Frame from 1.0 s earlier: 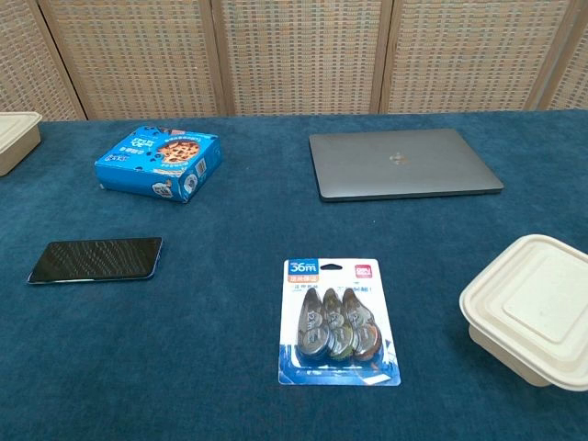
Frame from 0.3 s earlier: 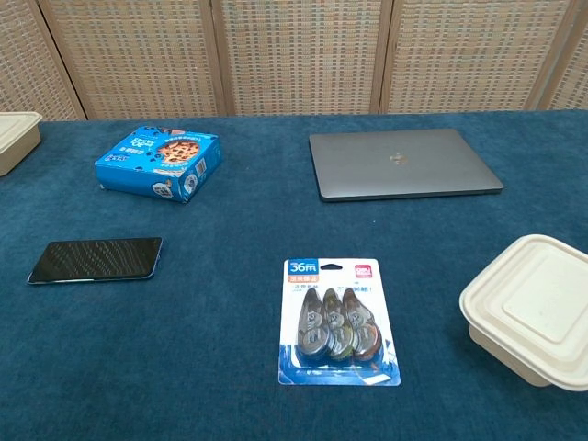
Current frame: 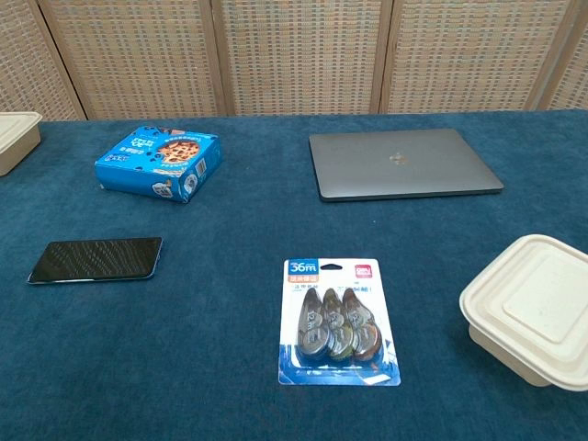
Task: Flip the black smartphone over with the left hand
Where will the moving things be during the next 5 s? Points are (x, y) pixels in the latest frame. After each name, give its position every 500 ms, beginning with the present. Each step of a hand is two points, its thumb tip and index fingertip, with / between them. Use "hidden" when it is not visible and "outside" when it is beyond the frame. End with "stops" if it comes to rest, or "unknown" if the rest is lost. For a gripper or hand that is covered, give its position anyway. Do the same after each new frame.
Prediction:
black smartphone with blue back: (96, 259) (96, 259) (96, 259) (96, 259) (96, 259) (96, 259) (97, 258) (98, 254) (98, 249) (98, 245) (97, 236)
left robot hand: outside (0, 271)/(35, 175) (63, 289)/(104, 205) (78, 284)/(115, 205) (90, 283)/(125, 207) (97, 285)/(133, 212) (100, 284)/(129, 227) (101, 278)/(123, 237) (101, 268)/(112, 244) (99, 263)/(99, 251) (97, 244)/(96, 235)

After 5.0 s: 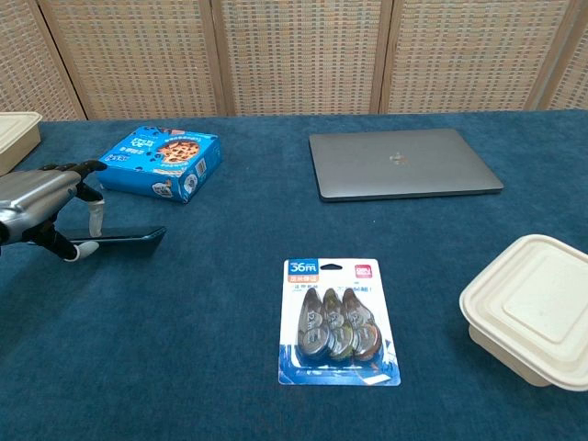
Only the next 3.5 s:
black smartphone with blue back: (97, 236) (98, 222) (101, 212) (106, 205) (119, 212) stops
left robot hand: (97, 244)/(96, 235) (98, 222)/(100, 209) (98, 206)/(101, 189) (103, 190)/(112, 144) (97, 193)/(108, 137) (60, 212)/(81, 111) outside outside

